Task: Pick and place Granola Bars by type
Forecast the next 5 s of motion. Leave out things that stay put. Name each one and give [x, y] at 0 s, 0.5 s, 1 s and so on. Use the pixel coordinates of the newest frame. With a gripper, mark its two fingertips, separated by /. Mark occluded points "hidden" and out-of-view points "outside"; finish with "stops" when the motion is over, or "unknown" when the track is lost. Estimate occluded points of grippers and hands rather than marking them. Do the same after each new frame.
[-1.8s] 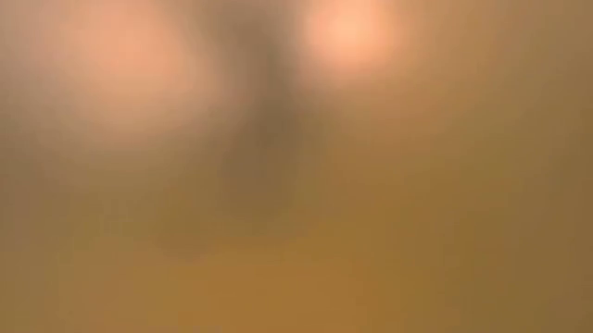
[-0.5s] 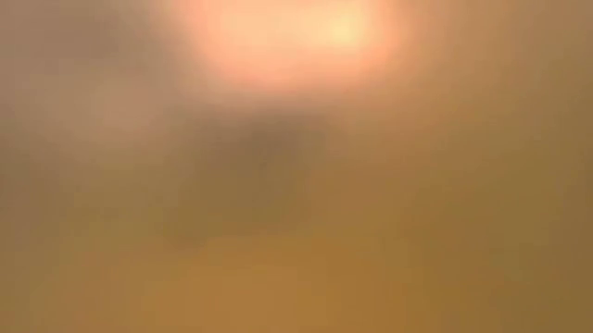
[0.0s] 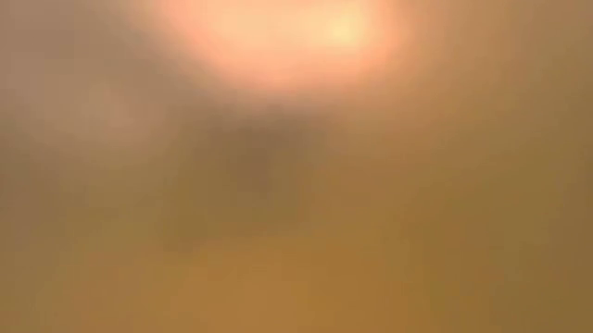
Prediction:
yellow translucent plastic bin: [296, 166] [296, 166] [296, 166] [296, 166] [296, 166] [296, 166] [296, 166] [296, 166] [272, 158] [212, 135] [152, 113]

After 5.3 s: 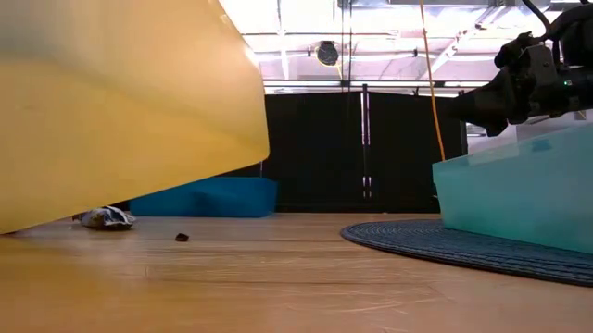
yellow translucent plastic bin: [116, 100] [127, 130] [139, 160] [138, 166] [134, 166] stops

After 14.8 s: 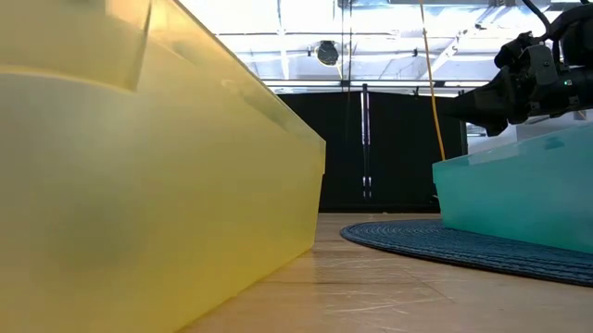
left gripper: outside outside outside outside outside outside [181, 206]/[206, 206] [190, 210]/[204, 210] [197, 208]/[206, 207] [207, 155]/[216, 152] [248, 57]/[259, 48]

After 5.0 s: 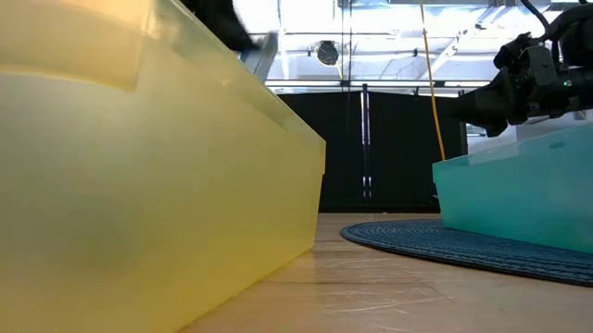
white wrapped granola bar: [258, 63] [248, 32] [237, 1] [202, 2] [285, 61] hidden hidden hidden hidden hidden hidden
left gripper: [248, 57]/[259, 48] outside outside outside [265, 65]/[276, 56] [235, 83]/[250, 74] [205, 101]/[225, 92] [181, 116]/[204, 106] outside outside outside

